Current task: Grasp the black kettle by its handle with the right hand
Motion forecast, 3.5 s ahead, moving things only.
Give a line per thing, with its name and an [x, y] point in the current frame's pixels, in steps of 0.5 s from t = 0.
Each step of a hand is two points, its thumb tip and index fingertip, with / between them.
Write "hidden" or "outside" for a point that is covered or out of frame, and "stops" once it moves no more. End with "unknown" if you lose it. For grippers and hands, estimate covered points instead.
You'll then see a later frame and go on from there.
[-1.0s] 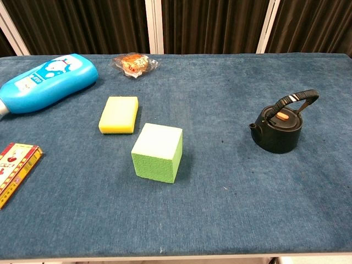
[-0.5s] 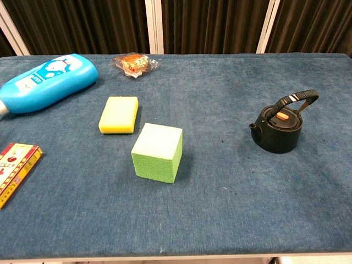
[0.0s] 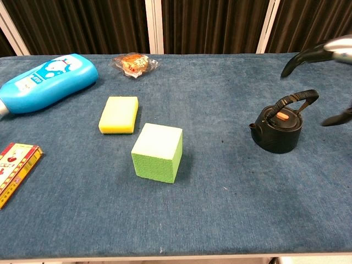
black kettle: [280, 124] [280, 124] [280, 125] [278, 127] [276, 130] [287, 121] [303, 112] [304, 109]
right robot hand: [322, 124]/[282, 77] [300, 131]/[277, 105] [300, 139]/[295, 114] [300, 147]/[308, 124] [275, 135]/[304, 119] [265, 106]/[309, 96] [285, 88]/[332, 78] [286, 94]/[334, 80]

